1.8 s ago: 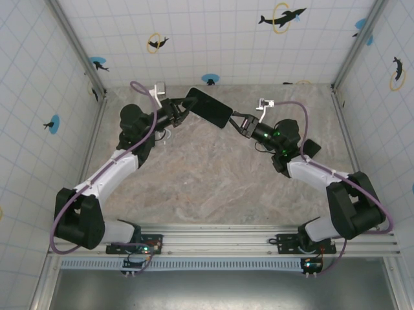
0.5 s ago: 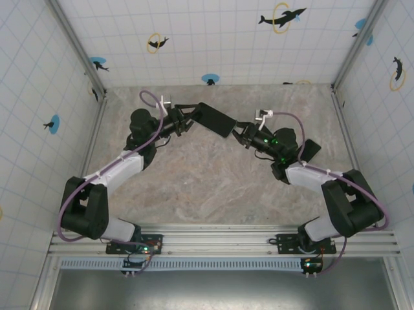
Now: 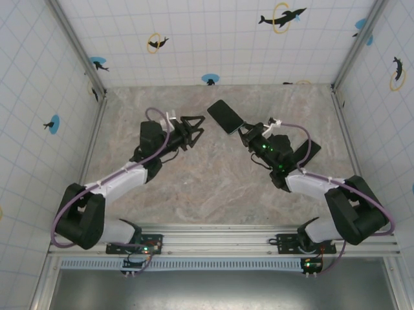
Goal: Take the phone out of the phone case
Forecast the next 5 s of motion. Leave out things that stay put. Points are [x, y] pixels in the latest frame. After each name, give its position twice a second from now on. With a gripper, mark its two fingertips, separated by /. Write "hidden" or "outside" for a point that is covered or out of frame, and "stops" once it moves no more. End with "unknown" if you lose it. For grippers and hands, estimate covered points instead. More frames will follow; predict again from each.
black phone with teal edge: [226, 117] [230, 112] [229, 112] [228, 113] [227, 113] [224, 115] [223, 113] [221, 111] [215, 116] [193, 127] [187, 133]
clear case with white ring: [226, 117] [230, 113] [229, 113] [228, 113] [227, 114] [225, 116] [227, 115] [229, 115] [230, 116] [228, 120] [224, 126]
robot's left gripper: [203, 129]/[204, 118] [221, 137]/[220, 125] [229, 132]/[226, 122] [230, 132]/[226, 122] [228, 131]/[225, 121] [224, 125]/[221, 118] [224, 120]/[224, 119] [224, 119]/[224, 117] [214, 124]/[214, 123] [190, 135]/[190, 134] [186, 142]/[186, 141]
robot's right gripper: [237, 122]/[237, 123] [239, 120]/[240, 121] [238, 121]/[238, 122] [236, 122]/[237, 123] [235, 122]/[235, 123] [232, 123]/[233, 124] [231, 123]/[232, 124] [234, 124]/[235, 125] [237, 122]/[238, 123] [235, 127]/[236, 128] [231, 133]/[232, 134]

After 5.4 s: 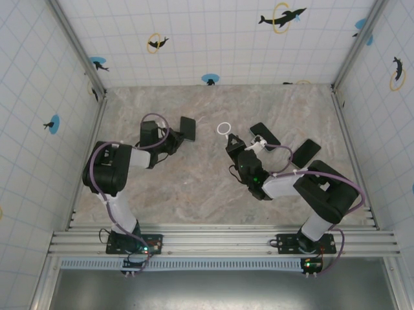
clear case with white ring: [224, 129] [222, 130] [220, 131] [216, 130] [213, 129] [208, 130] [207, 131] stops
robot's left gripper: [186, 135]/[186, 134] [186, 135]/[187, 132] [185, 141]/[187, 135] [181, 142]/[186, 134] [179, 145]/[186, 136] [177, 146]/[184, 137] [175, 140]/[183, 130] [175, 141]/[184, 131] [175, 141]/[184, 131] [176, 138]/[188, 127] [200, 140]/[211, 131]
robot's right gripper: [231, 135]/[232, 136] [230, 136]/[231, 137] [228, 137]/[228, 138] [223, 134]/[224, 135] [218, 133]/[219, 134] [213, 134]/[214, 135] [209, 132]/[212, 135] [206, 133]/[213, 137] [206, 130]/[220, 134] [223, 124]/[244, 120] [261, 144]/[280, 137]

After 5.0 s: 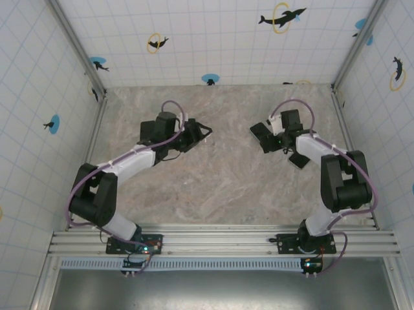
black phone with pink edge: [265, 136] [265, 136] [265, 136] [265, 136] [265, 139] [262, 141] [260, 142] [260, 143] [260, 143] [258, 141] [256, 138]
pale translucent phone case: [265, 136] [265, 136] [265, 136] [265, 136] [265, 139] [262, 141] [260, 142] [260, 143] [260, 143] [258, 141] [256, 138]
robot's left gripper: [199, 140]/[211, 131] [212, 135]/[223, 126] [212, 136]/[224, 126] [212, 137]/[224, 128] [212, 138]/[224, 129] [216, 137]/[228, 128] [222, 137]/[233, 128] stops
robot's right gripper: [260, 143]/[280, 137] [263, 142]/[281, 134] [259, 144]/[275, 136] [261, 145]/[274, 138] [261, 147]/[274, 140] [257, 141]/[271, 139] [252, 143]/[270, 140] [251, 150]/[269, 145] [252, 146]/[267, 142] [252, 145]/[267, 142] [251, 142]/[266, 141]

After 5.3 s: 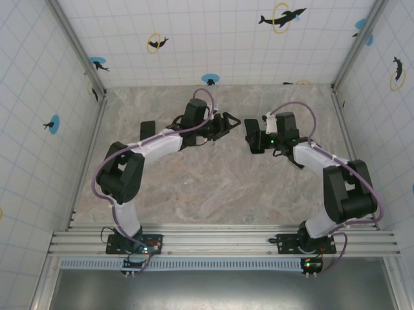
black phone with pink edge: [254, 136] [248, 137] [245, 137] [243, 130] [242, 114] [243, 104] [243, 104] [243, 103] [241, 104] [236, 105] [230, 107]
pale translucent phone case: [254, 136] [248, 137] [245, 137] [243, 130] [241, 114] [243, 104] [243, 104] [243, 103] [241, 104] [236, 105] [230, 107]
robot's left gripper: [230, 131]/[240, 123] [237, 129]/[243, 126] [241, 128]/[242, 128] [239, 124]/[240, 123] [236, 103]/[237, 102] [235, 97]/[236, 96] [235, 97]/[235, 95] [235, 97]/[235, 95] [234, 98]/[235, 97] [232, 99]/[232, 97] [224, 97]/[224, 96]
robot's right gripper: [246, 137]/[260, 137] [239, 136]/[252, 134] [237, 139]/[250, 137] [238, 137]/[253, 135] [246, 129]/[252, 132] [246, 121]/[247, 123] [244, 121]/[245, 122] [245, 122]/[245, 122] [245, 124]/[245, 124] [243, 127]/[243, 127] [246, 131]/[251, 130]

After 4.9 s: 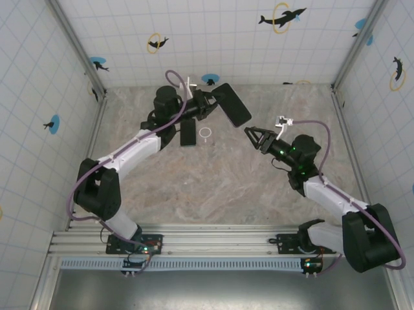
black phone with pink edge: [231, 105] [228, 115] [224, 125] [223, 127] [221, 129] [221, 130] [219, 130] [217, 125] [219, 126] [221, 130] [220, 121]
pale translucent phone case: [231, 105] [228, 115] [224, 125] [223, 127] [221, 129] [221, 130] [219, 130] [217, 125] [219, 126] [221, 130] [220, 121]
robot's left gripper: [225, 98]/[225, 97] [224, 106]/[225, 106] [223, 116]/[223, 117] [221, 118]/[221, 120] [221, 120]/[221, 121] [220, 121]/[220, 123] [218, 122]/[218, 124] [218, 119]/[217, 121] [218, 117]/[218, 118] [220, 120]/[220, 121] [219, 111]/[219, 111]
robot's right gripper: [245, 129]/[250, 129] [240, 138]/[245, 131] [233, 146]/[234, 140] [230, 148]/[230, 144] [227, 149]/[228, 146] [226, 150]/[226, 147] [225, 147]/[225, 145] [224, 142]/[225, 139] [228, 132]/[228, 130] [227, 135]/[230, 127] [228, 136]/[232, 131]

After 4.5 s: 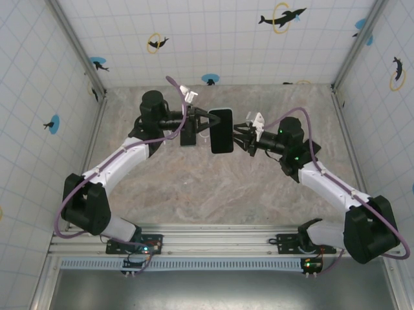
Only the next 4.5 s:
black phone with pink edge: [221, 130] [220, 121] [219, 115] [221, 112] [220, 115] [226, 118] [235, 112] [236, 112] [237, 112] [234, 114]
pale translucent phone case: [221, 130] [220, 121] [219, 115] [221, 112] [220, 115] [226, 118] [235, 113] [236, 112] [237, 113] [234, 115]
robot's left gripper: [220, 120]/[220, 121] [218, 111]/[219, 110] [215, 98]/[215, 97] [216, 100]/[216, 99] [214, 105]/[214, 101] [212, 118]/[213, 108] [223, 130]/[223, 120] [227, 130]/[226, 121] [229, 131]/[227, 121] [229, 136]/[228, 126]
robot's right gripper: [227, 135]/[230, 127] [228, 136]/[232, 131] [224, 130]/[227, 129] [227, 119]/[228, 120] [226, 119]/[226, 120] [232, 123]/[232, 124] [240, 118]/[240, 118] stops

